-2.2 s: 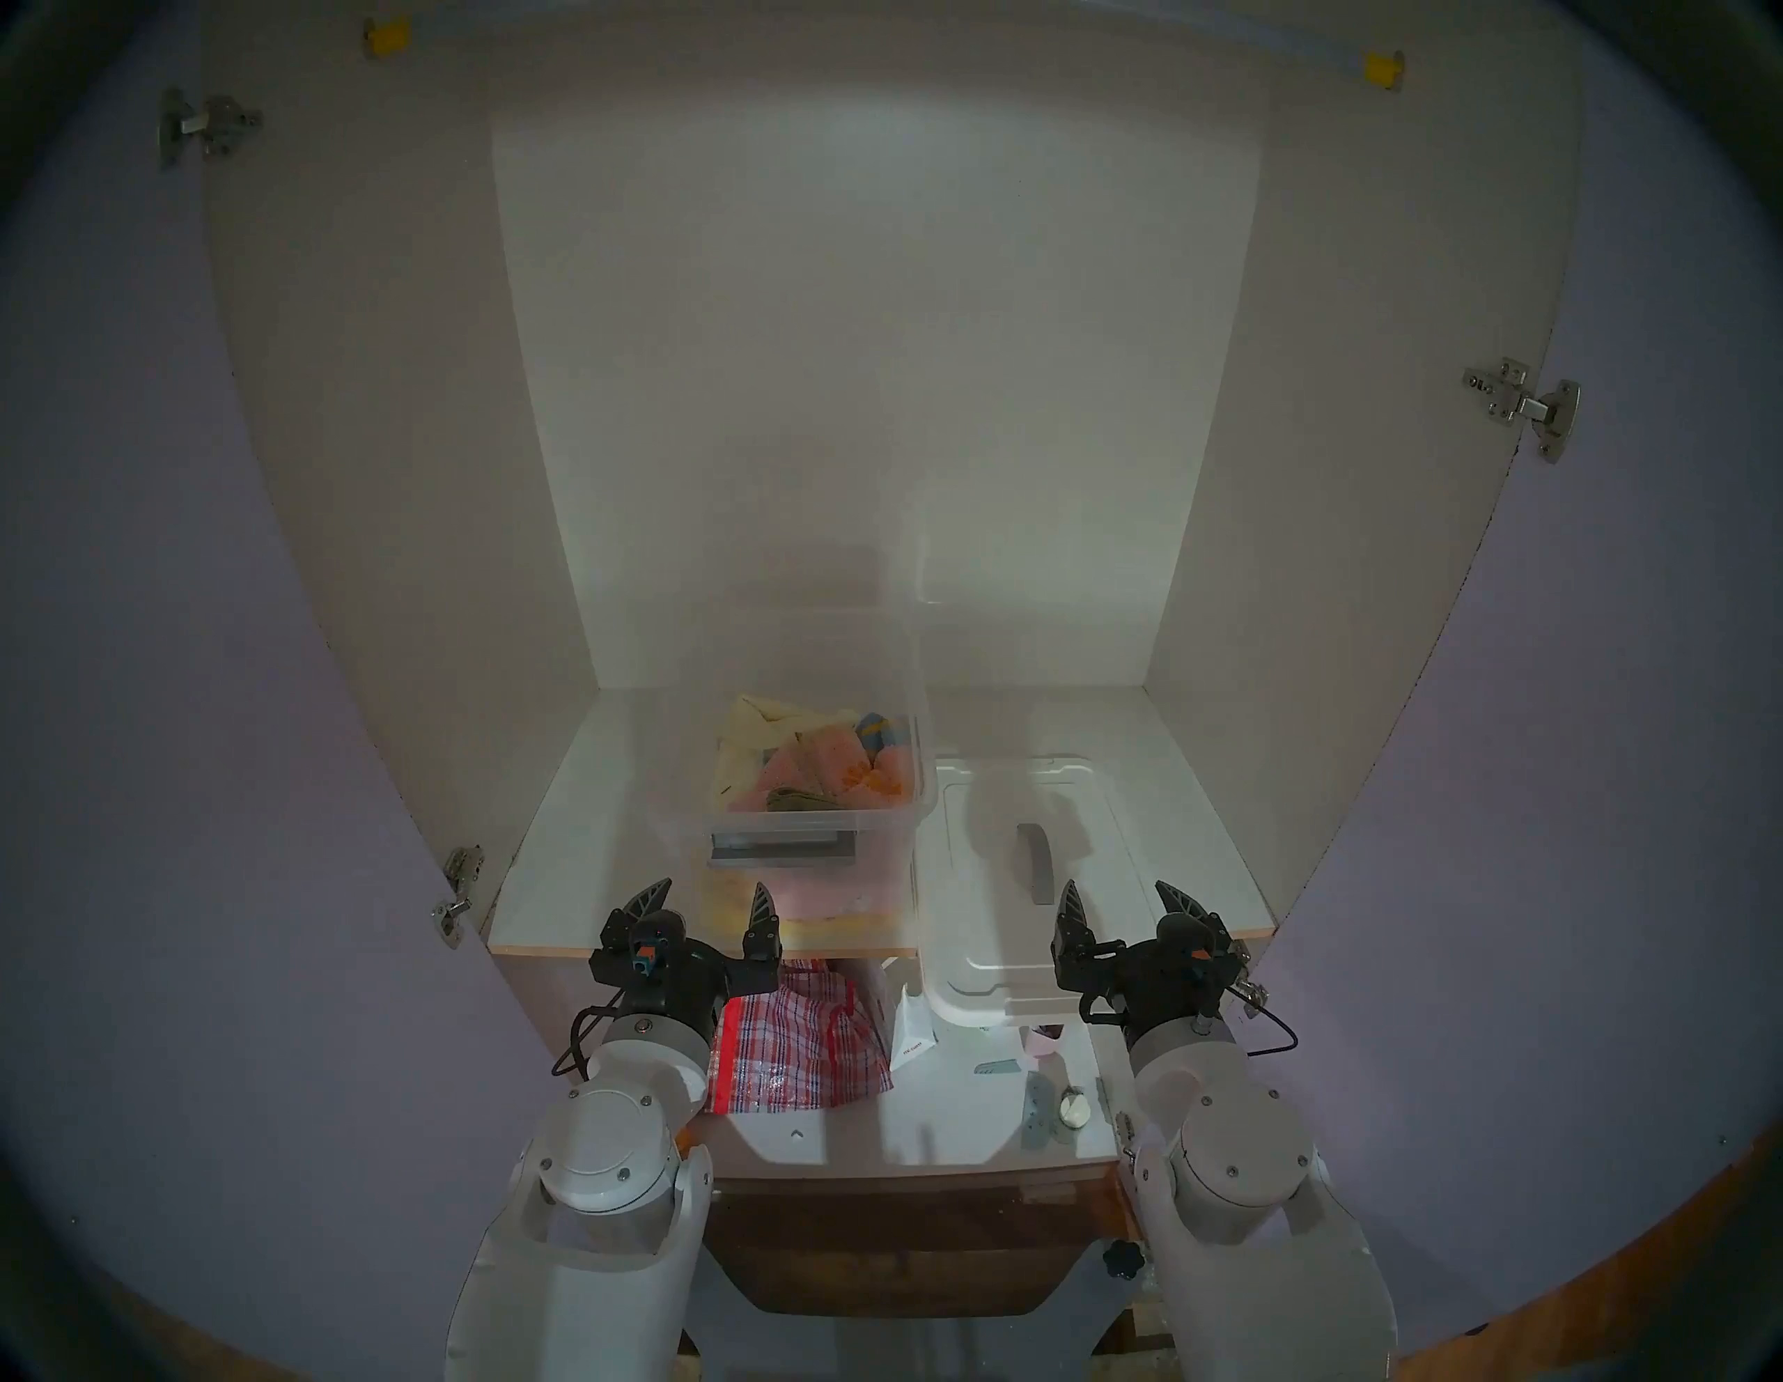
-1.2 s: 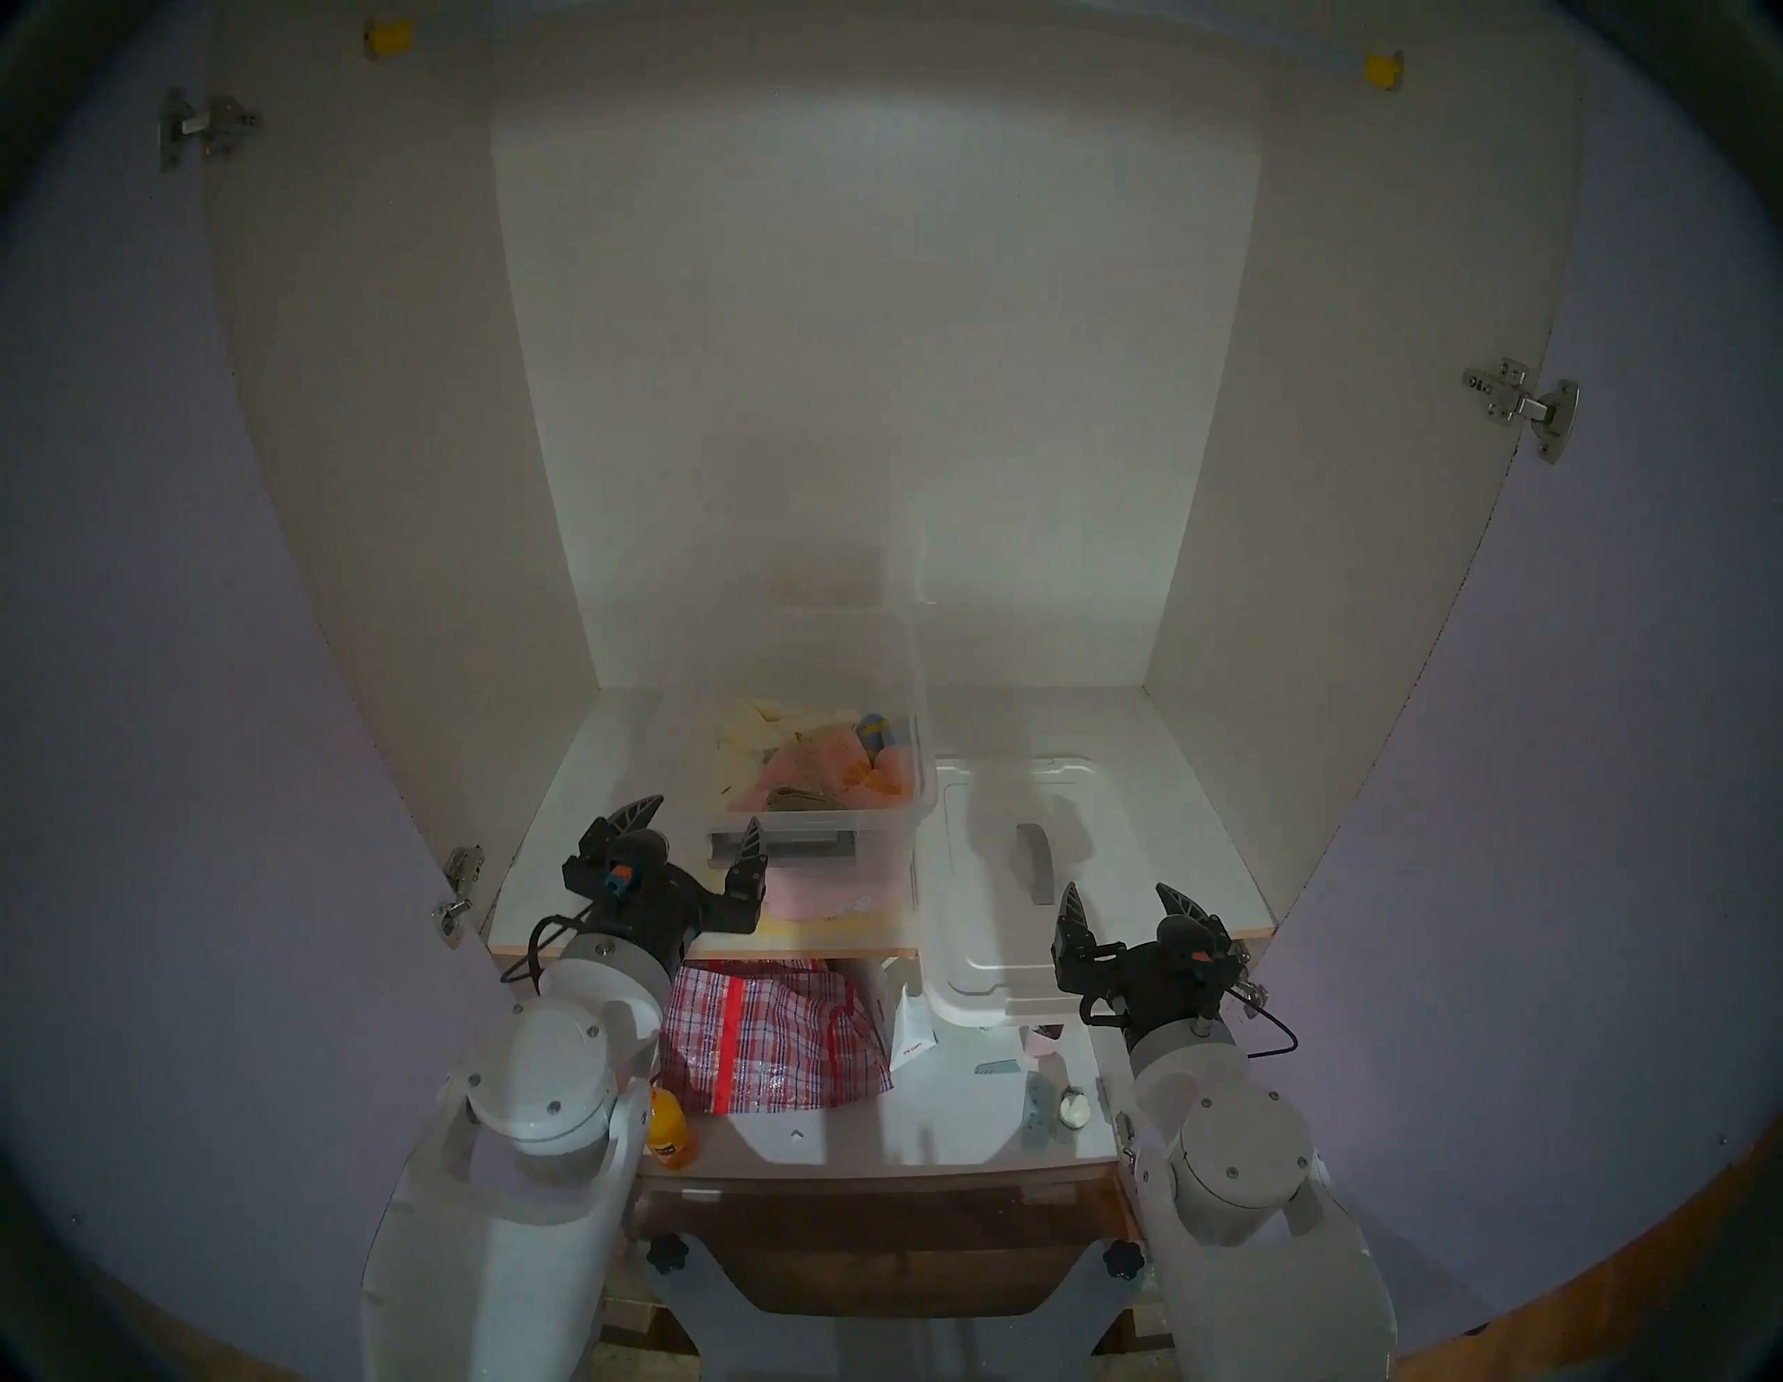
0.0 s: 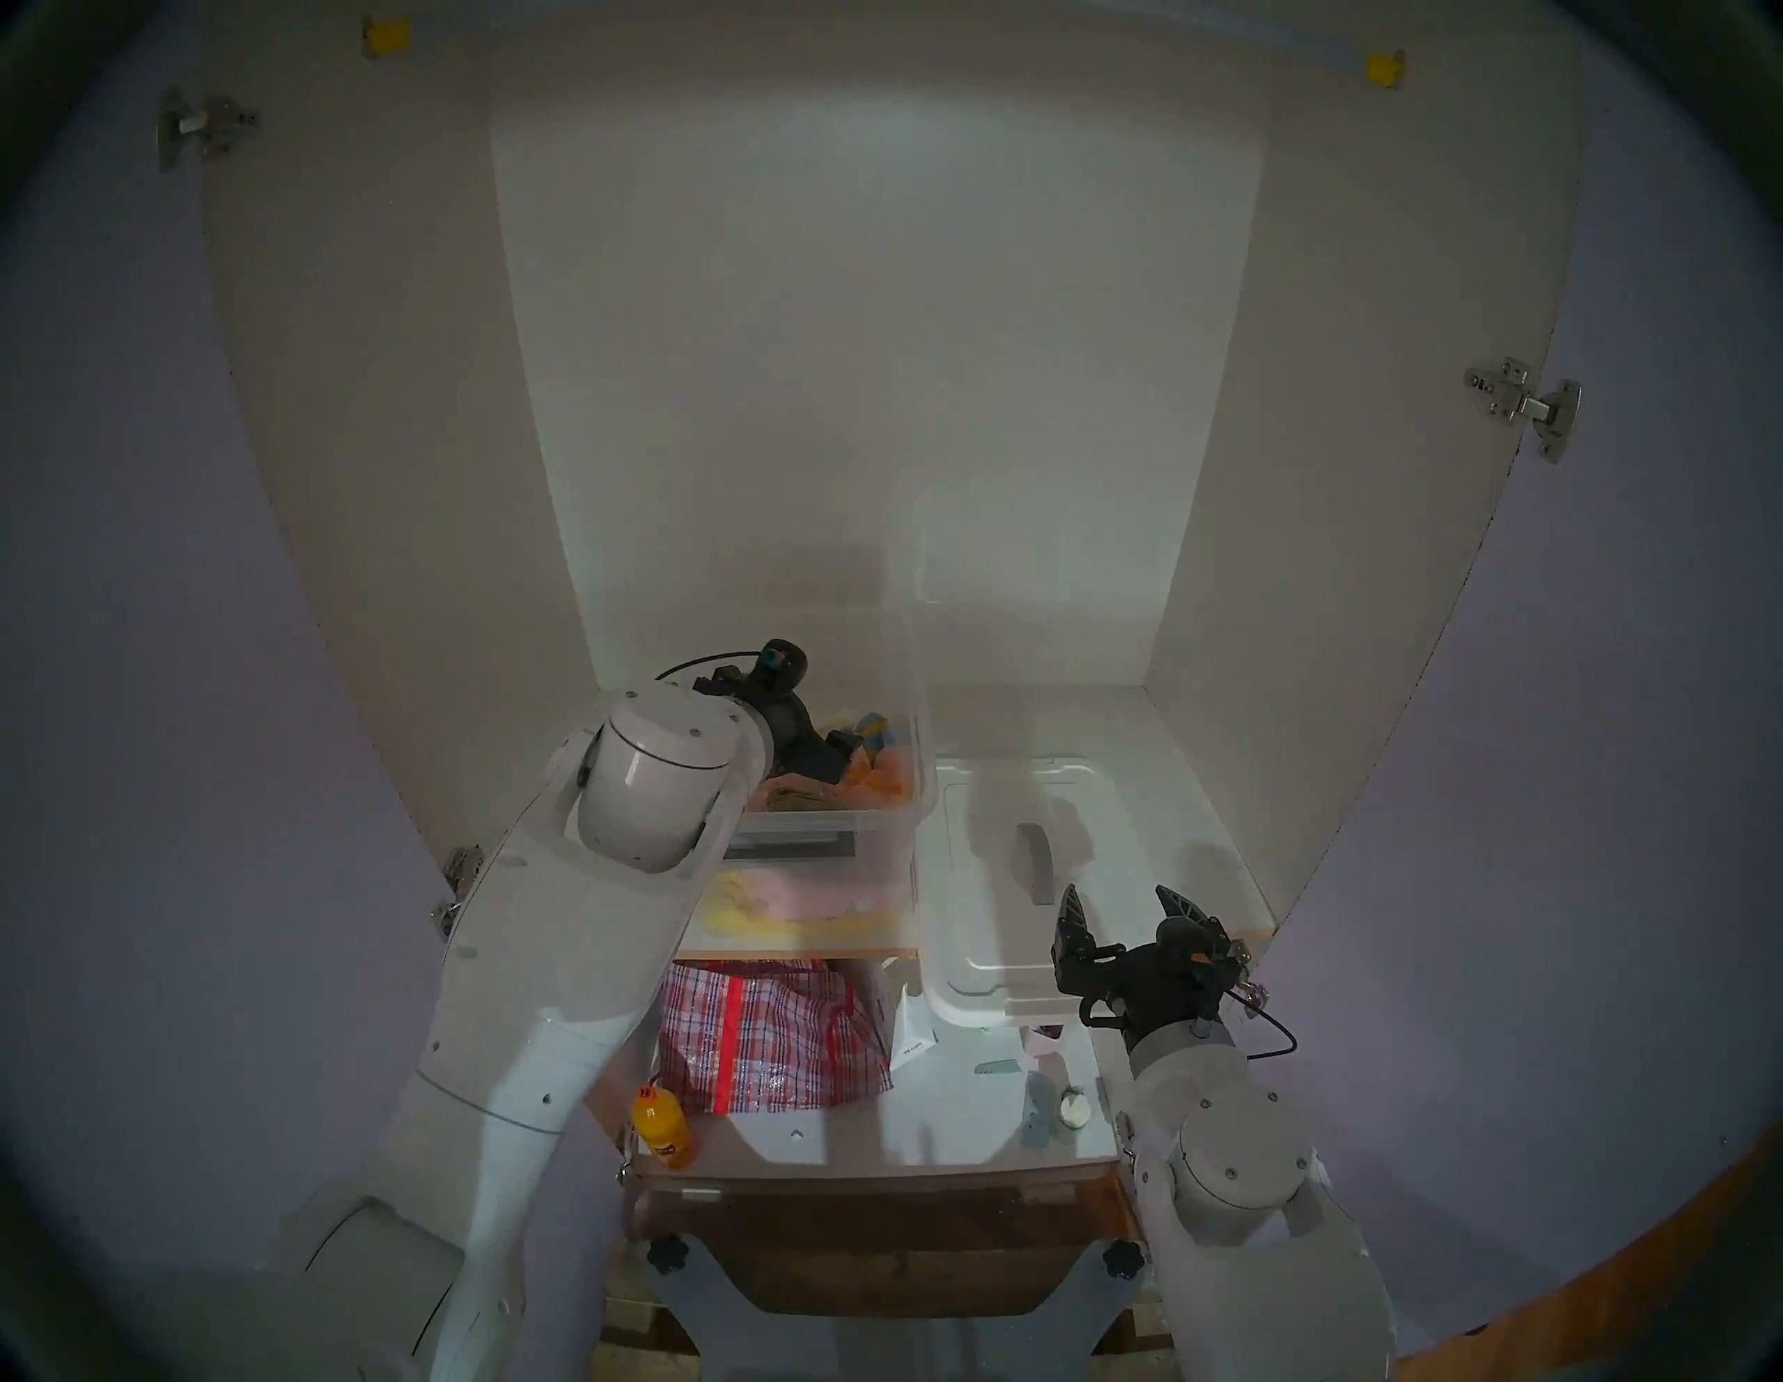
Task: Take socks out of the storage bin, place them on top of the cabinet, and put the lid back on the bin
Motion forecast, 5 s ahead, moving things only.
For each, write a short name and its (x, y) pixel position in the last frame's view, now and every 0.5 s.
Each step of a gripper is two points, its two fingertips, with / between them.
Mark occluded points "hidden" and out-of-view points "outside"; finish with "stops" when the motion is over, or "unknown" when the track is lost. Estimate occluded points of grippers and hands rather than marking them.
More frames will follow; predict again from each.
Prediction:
robot's left gripper: (777, 687)/(845, 726) (784, 672)/(846, 709) (767, 699)/(822, 738) (776, 707)/(828, 742) (757, 730)/(808, 762) (778, 742)/(818, 787) (789, 767)/(825, 814) (796, 781)/(826, 832) (794, 791)/(819, 845) (792, 793)/(810, 851) (797, 820)/(797, 822)

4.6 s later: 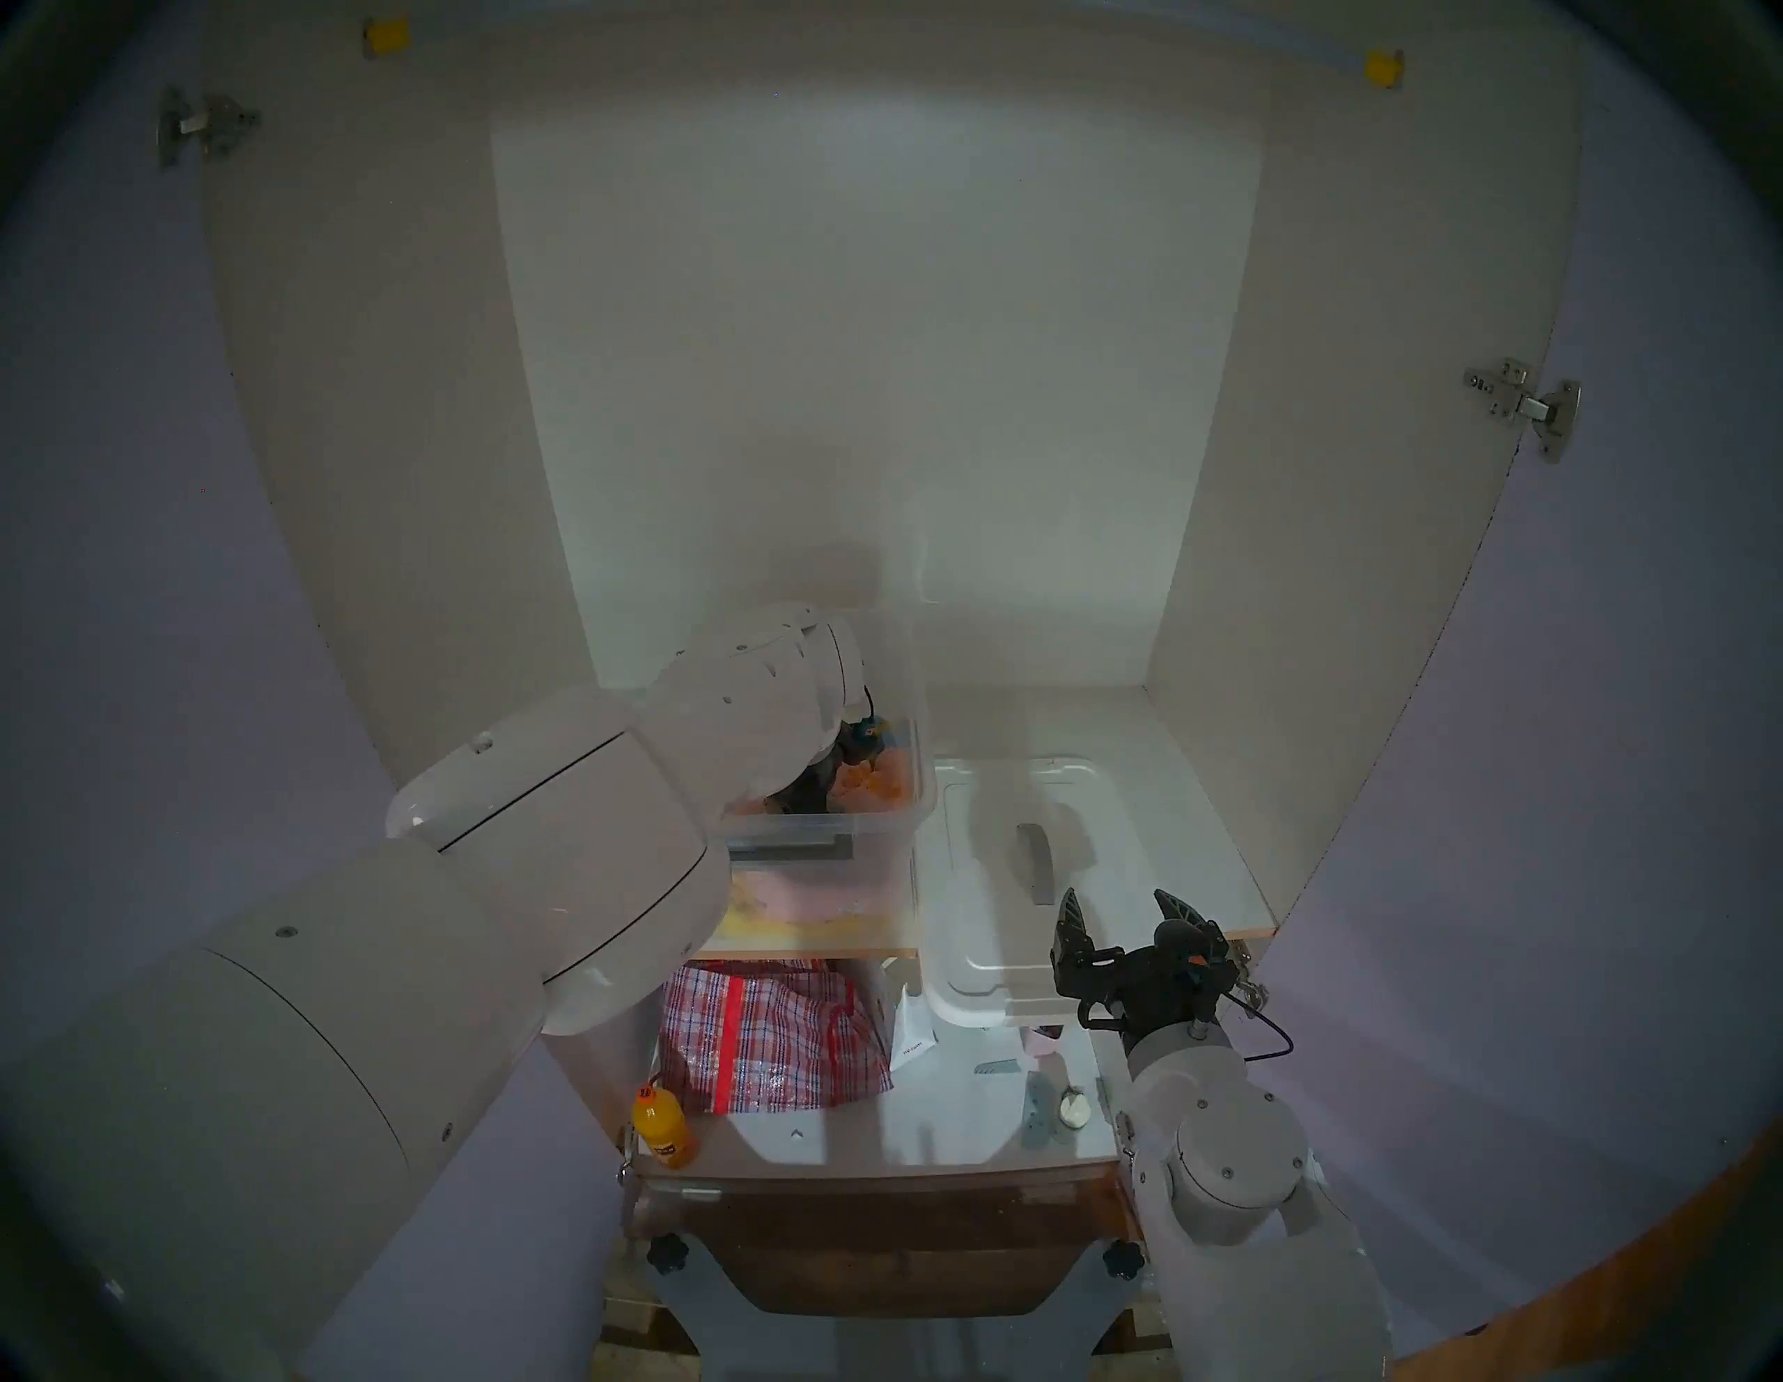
brown folded socks: (802, 805) (810, 804) (823, 792) (845, 749) (821, 731) (819, 719) (832, 714) (850, 719) (837, 719) (813, 719) (821, 711)
robot's left gripper: (792, 790)/(809, 849) (797, 817)/(798, 820) (807, 791)/(808, 794) (829, 743)/(830, 746) (802, 721)/(802, 723) (806, 716)/(807, 718) (817, 711)/(817, 713) (837, 717)/(838, 719) (823, 716)/(824, 718) (803, 717)/(804, 719) (805, 703)/(807, 705)
robot's right gripper: (1150, 897)/(1068, 895) (1149, 898)/(1068, 896) (1149, 897)/(1068, 895) (1137, 883)/(1055, 884) (1072, 820)/(989, 837) (1017, 762)/(937, 789) (989, 756)/(912, 786) (973, 756)/(898, 788) (969, 752)/(894, 783) (965, 744)/(890, 774) (939, 735)/(863, 764)

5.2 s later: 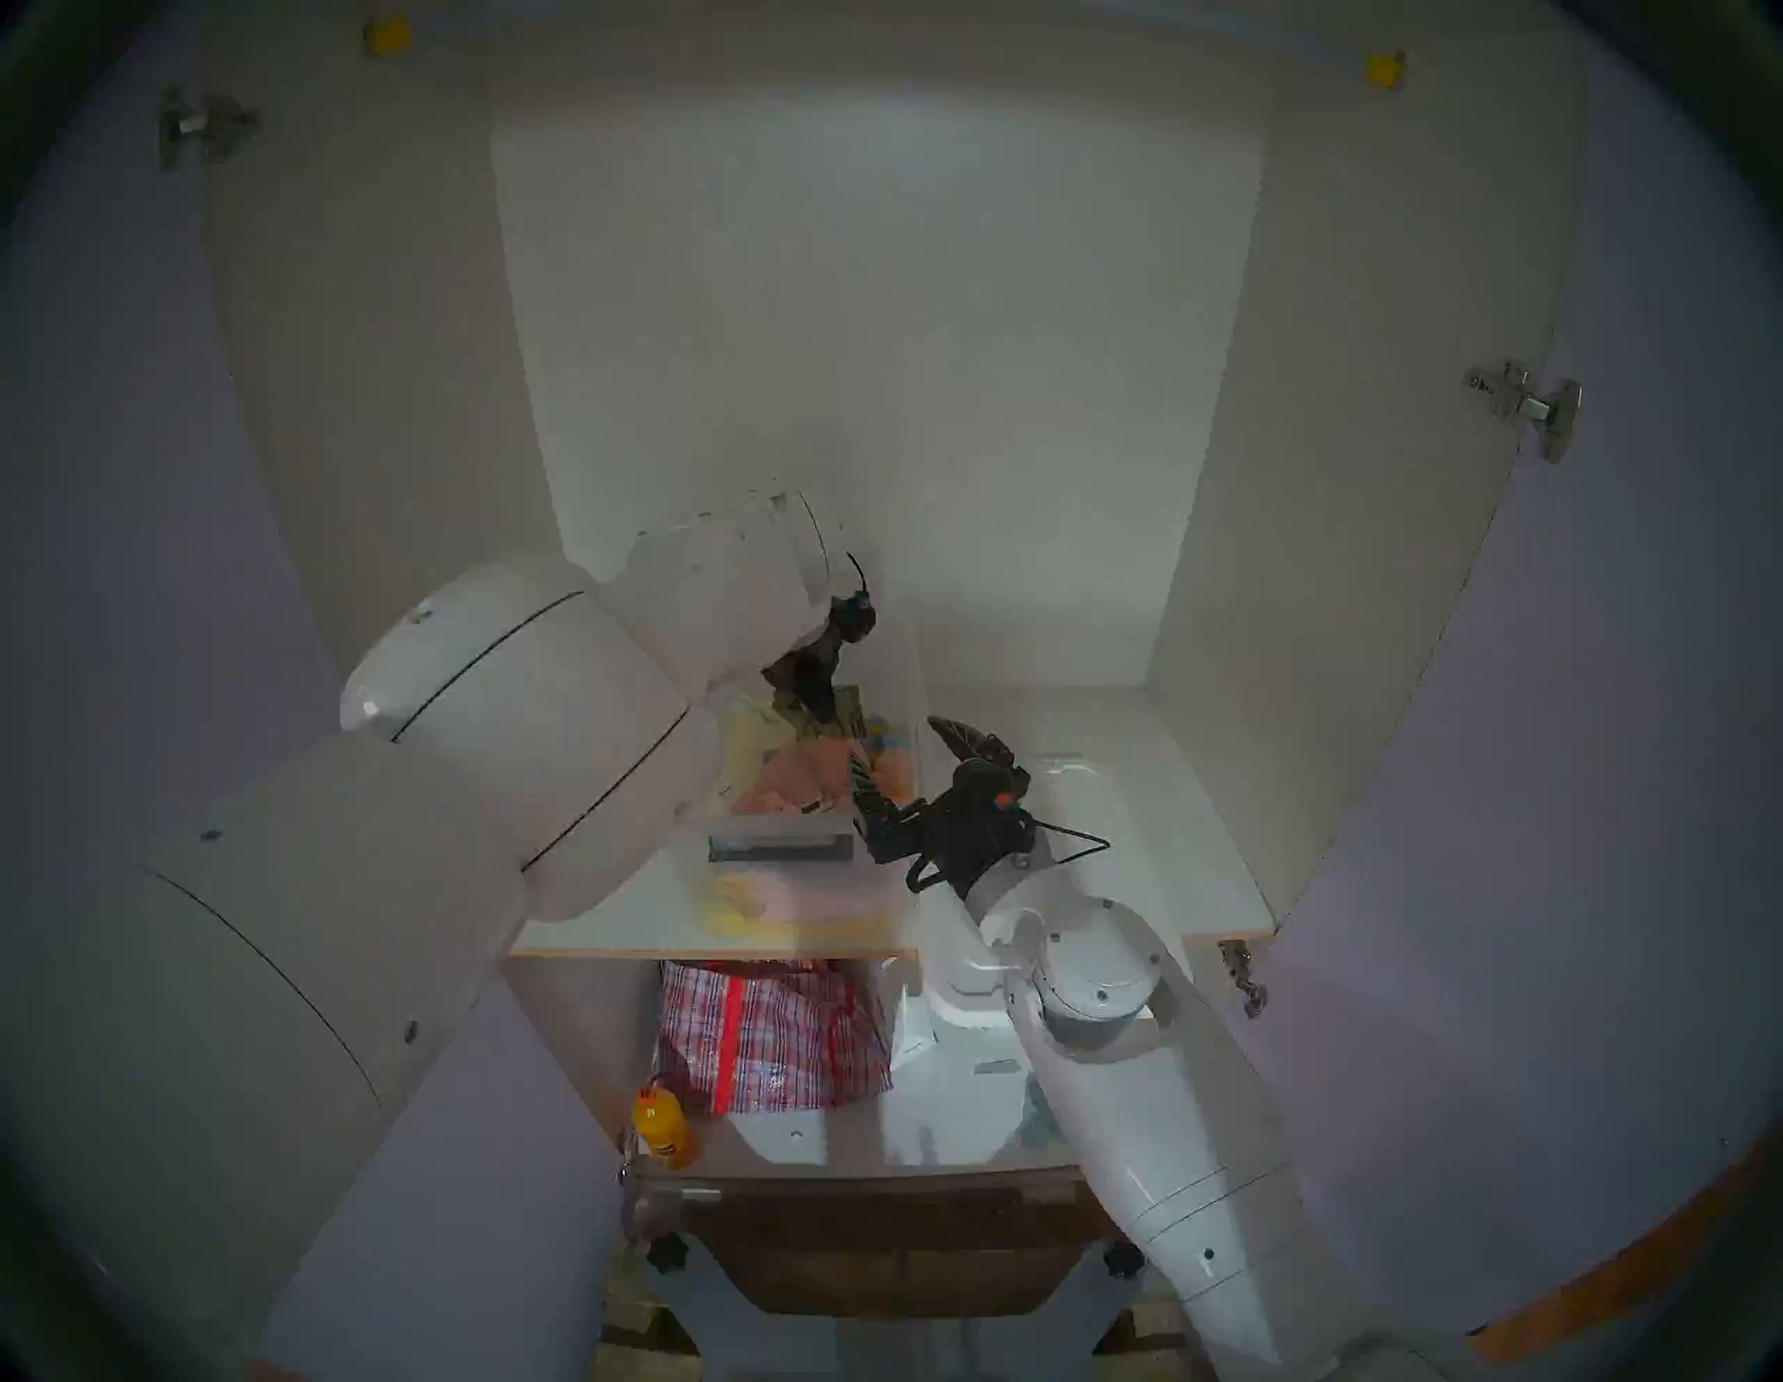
brown folded socks: (825, 708) (819, 697) (799, 683) (818, 690) (835, 682) (844, 675) (841, 676) (837, 657) (829, 627) (830, 619) (840, 629)
robot's left gripper: (813, 705)/(815, 708) (806, 690)/(807, 692) (786, 677)/(788, 679) (802, 685)/(803, 687) (826, 680)/(827, 682) (832, 670)/(834, 672) (827, 675)/(829, 677) (827, 652)/(829, 654) (817, 622)/(819, 624) (816, 617)/(817, 618) (829, 629)/(831, 631)
robot's right gripper: (922, 723)/(847, 752) (919, 727)/(847, 756) (920, 725)/(849, 753) (909, 716)/(839, 745) (905, 709)/(836, 738) (908, 701)/(840, 730) (902, 680)/(833, 709) (896, 647)/(825, 674) (904, 626)/(832, 649) (892, 619)/(819, 641) (881, 621)/(809, 641)

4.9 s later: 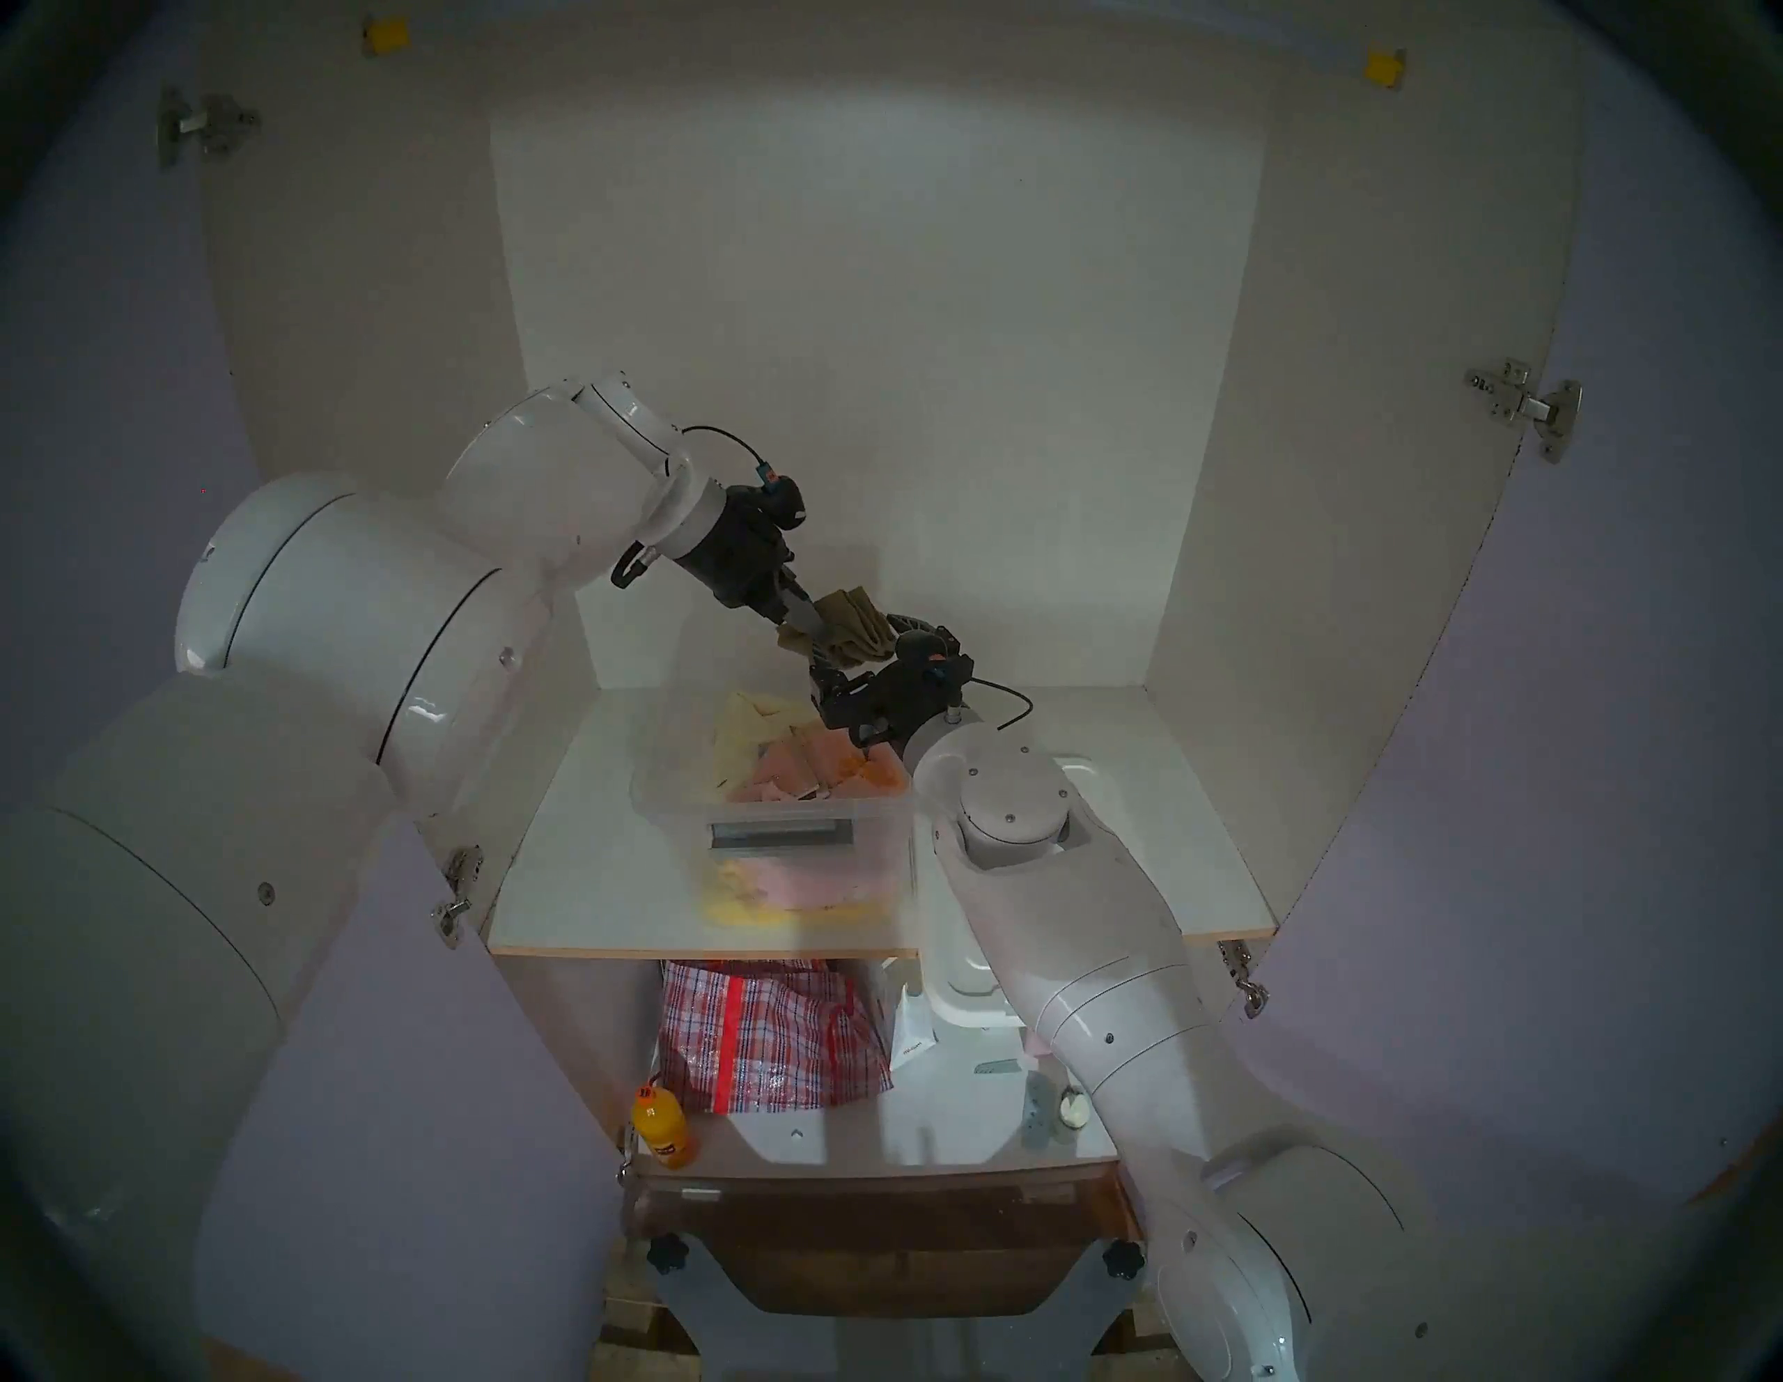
brown folded socks: (839, 627) (847, 638) (847, 630) (889, 602) (958, 591) (994, 599) (1015, 612) (1040, 629) (1072, 646) (1103, 663) (1134, 680)
robot's left gripper: (829, 629)/(830, 630) (839, 639)/(840, 640) (833, 603)/(850, 639) (796, 570)/(814, 609) (701, 552)/(724, 589) (695, 543)/(719, 581) (696, 539)/(720, 578) stops
robot's right gripper: (882, 620)/(810, 641) (862, 626)/(816, 639) (836, 622)/(827, 625) (892, 596)/(882, 598) (962, 590)/(953, 590) (1000, 599)/(991, 597) (1014, 614)/(1005, 612) (1035, 634)/(1026, 631) (1084, 647)/(1076, 643) (1140, 673)/(1131, 669) (1133, 687)/(1124, 683)

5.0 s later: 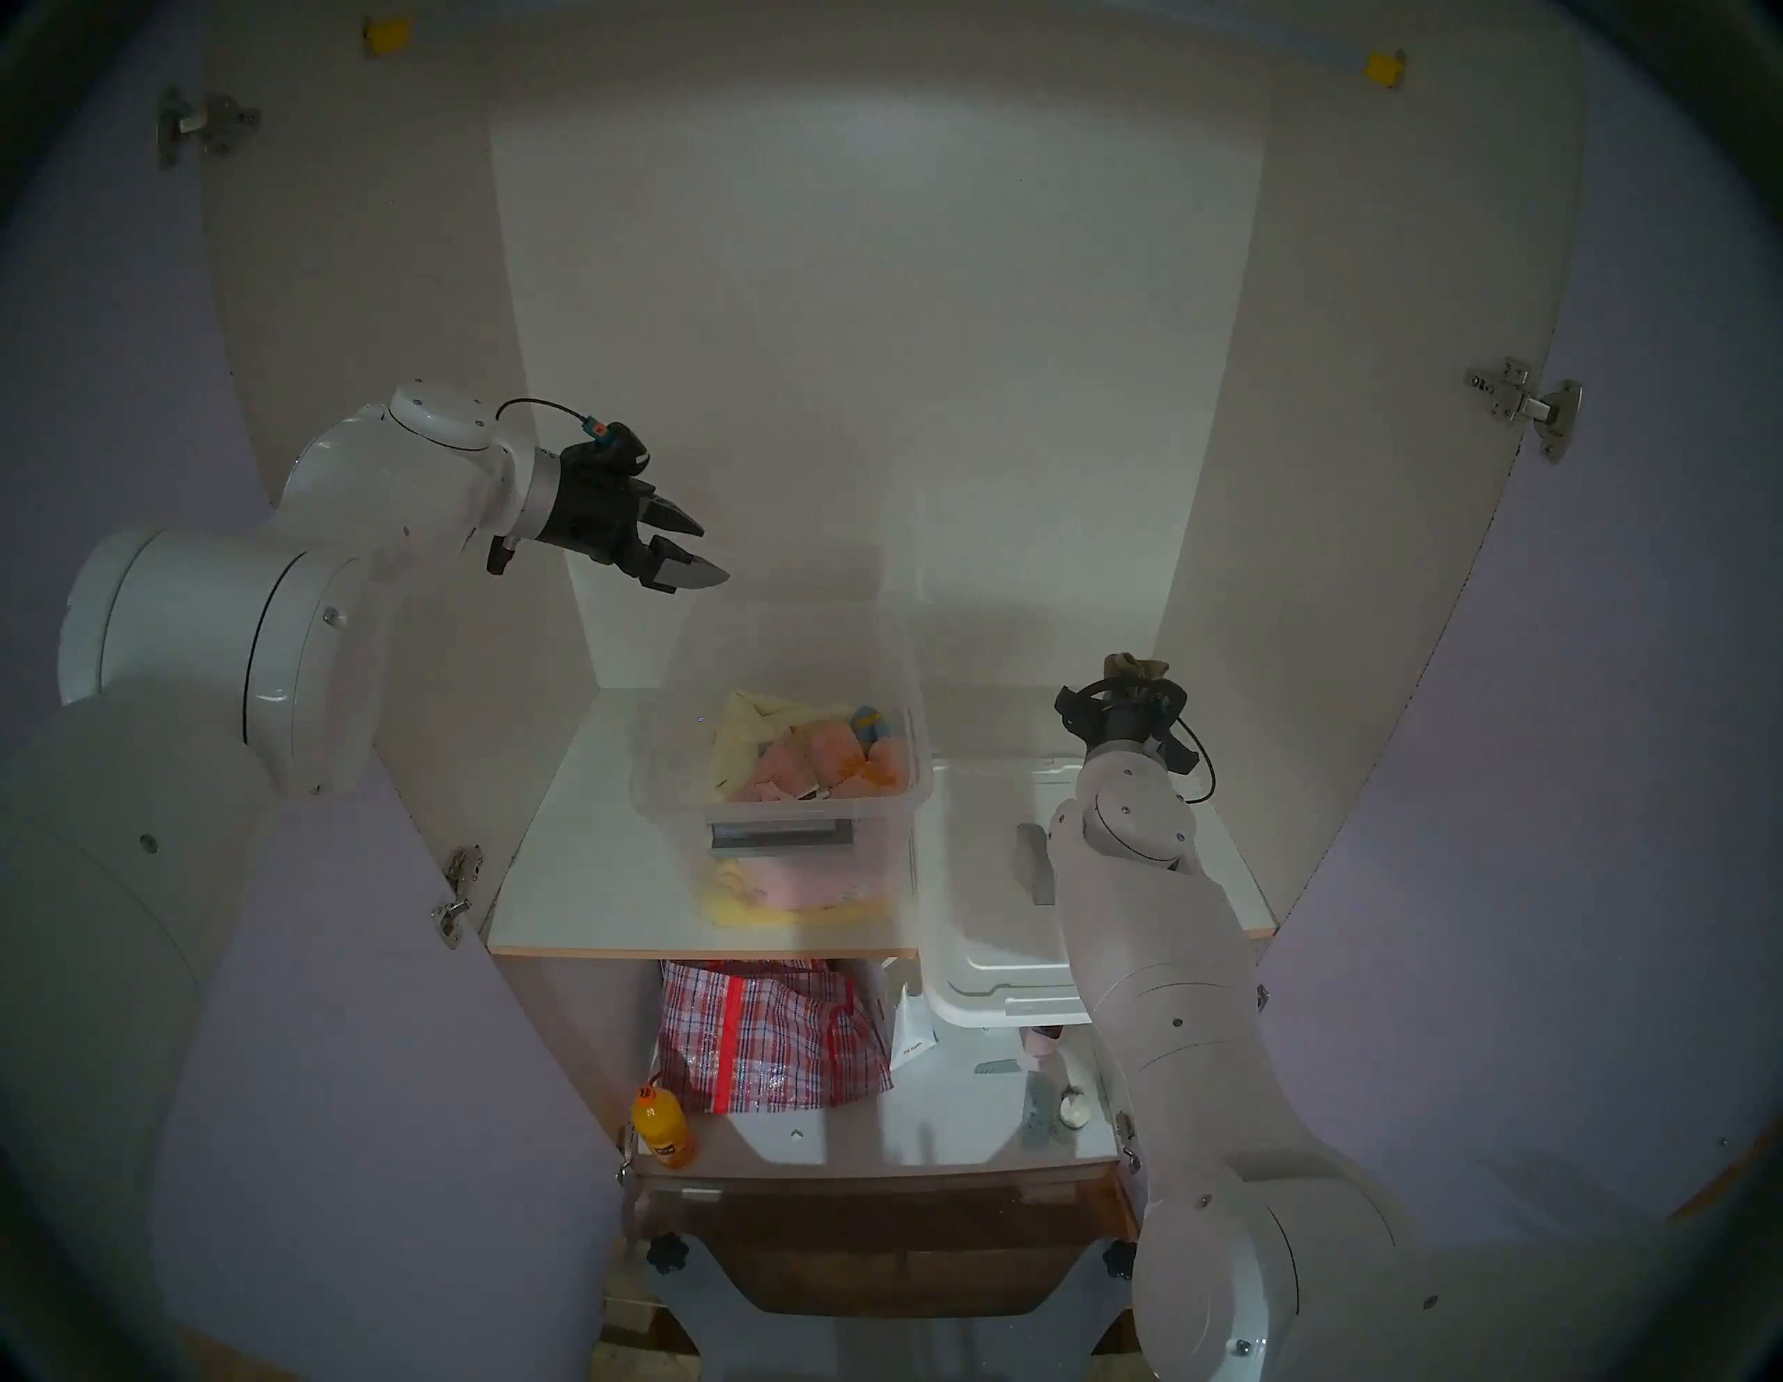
brown folded socks: (1134, 680) (1139, 683) (1144, 685) (1156, 688) (1181, 694) (1201, 699) (1181, 730) hidden hidden hidden hidden
robot's right gripper: (1133, 687)/(1124, 683) (1137, 691)/(1129, 687) (1142, 692)/(1134, 687) (1152, 694)/(1145, 689) (1182, 703)/(1174, 698) (1194, 709)/(1186, 704) (1175, 741)/(1168, 736) (1178, 794)/(1172, 788) (1203, 817)/(1196, 810) (1210, 798)/(1203, 792) (1227, 793)/(1220, 788)

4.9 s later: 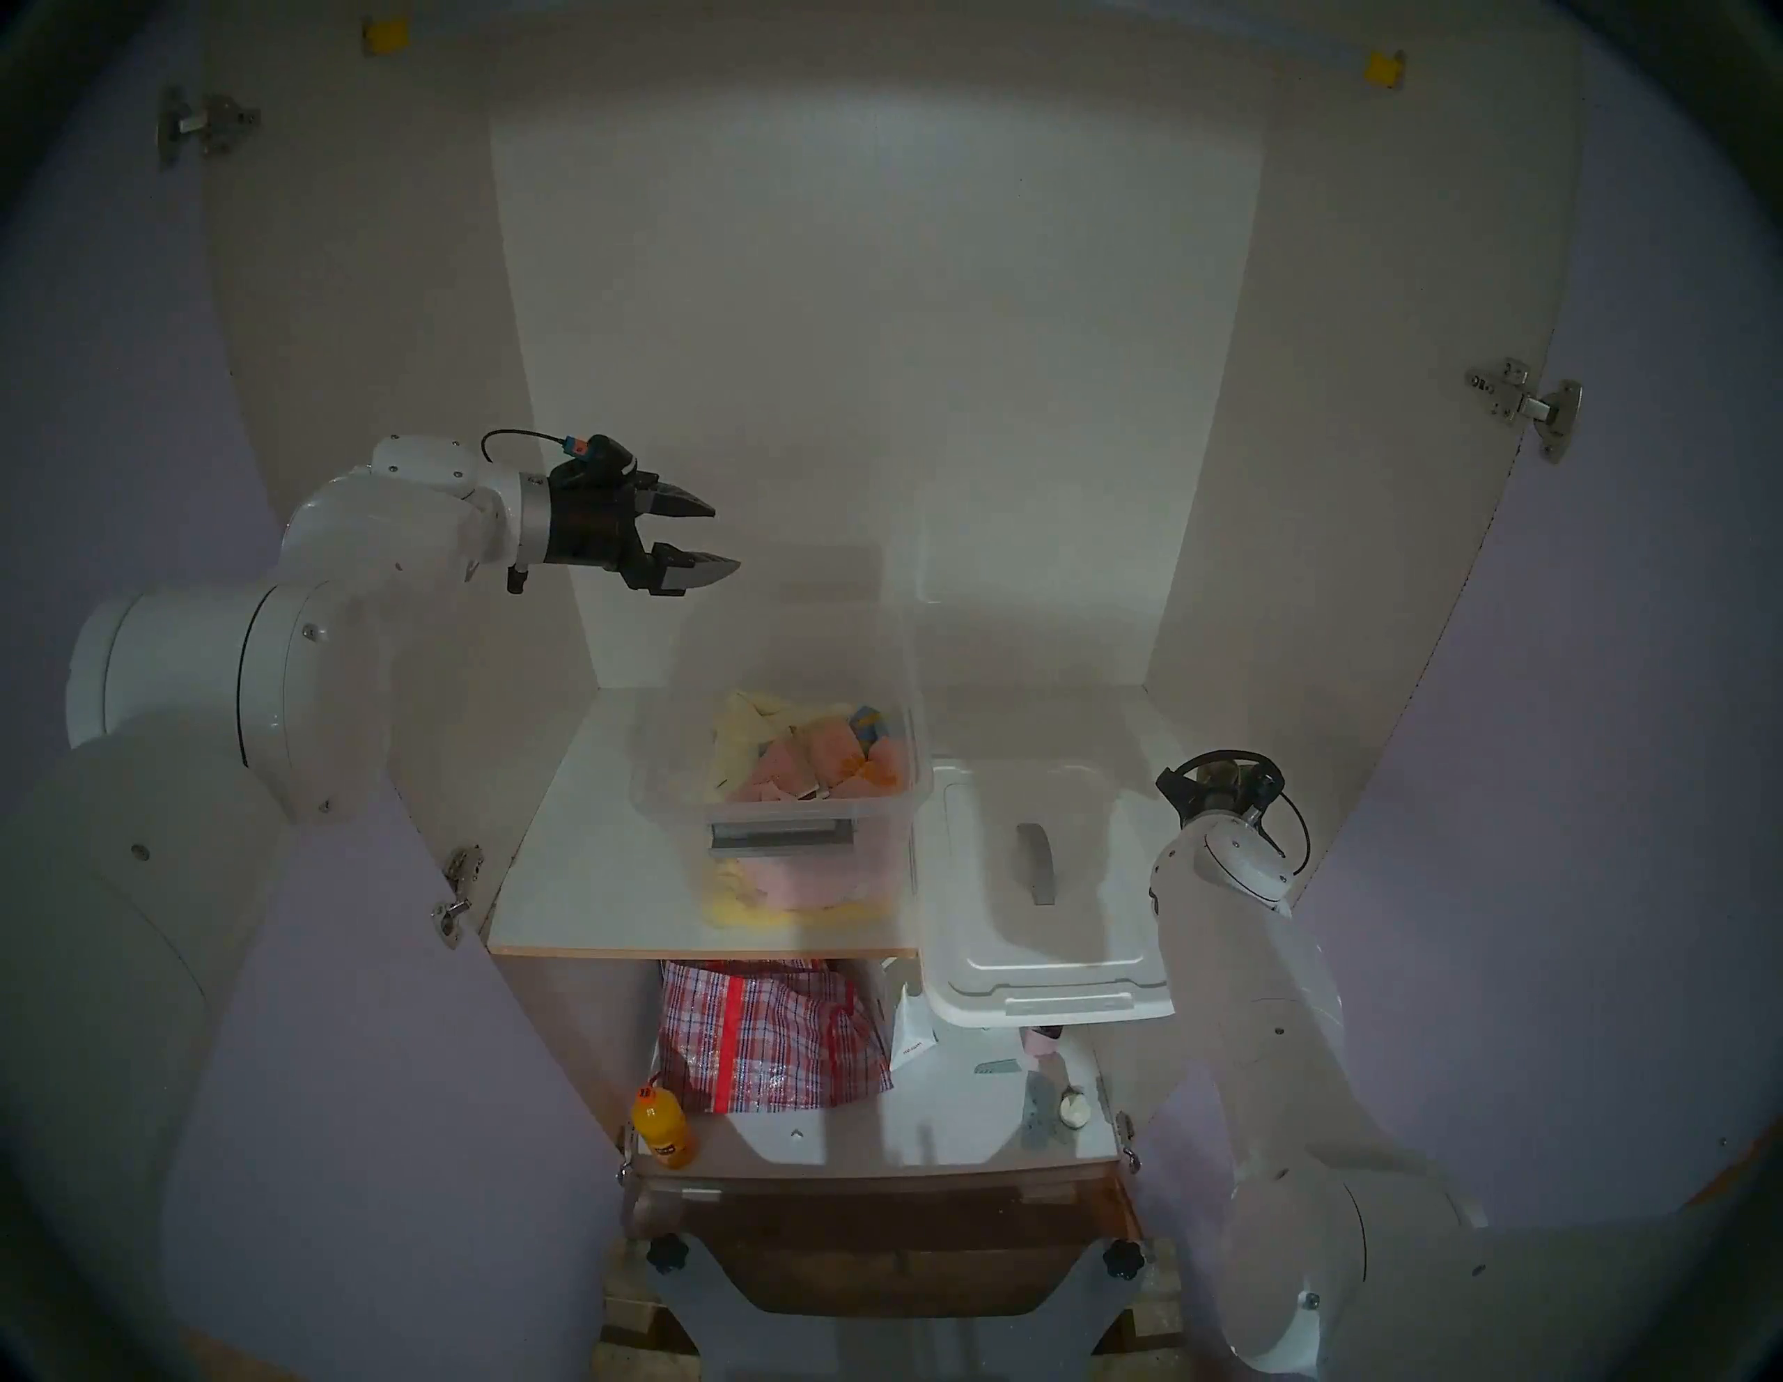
brown folded socks: hidden hidden hidden (1176, 847) (1192, 851) (1218, 858) stops
robot's right gripper: (1222, 795)/(1215, 789) (1261, 785)/(1254, 780) (1297, 803)/(1245, 766) (1289, 818)/(1234, 782) (1185, 815)/(1127, 790) (1144, 810)/(1083, 792) (1145, 807)/(1083, 792) (1146, 804)/(1083, 791) (1147, 802)/(1084, 791) (1148, 800)/(1084, 790) (1122, 816)/(1058, 807)

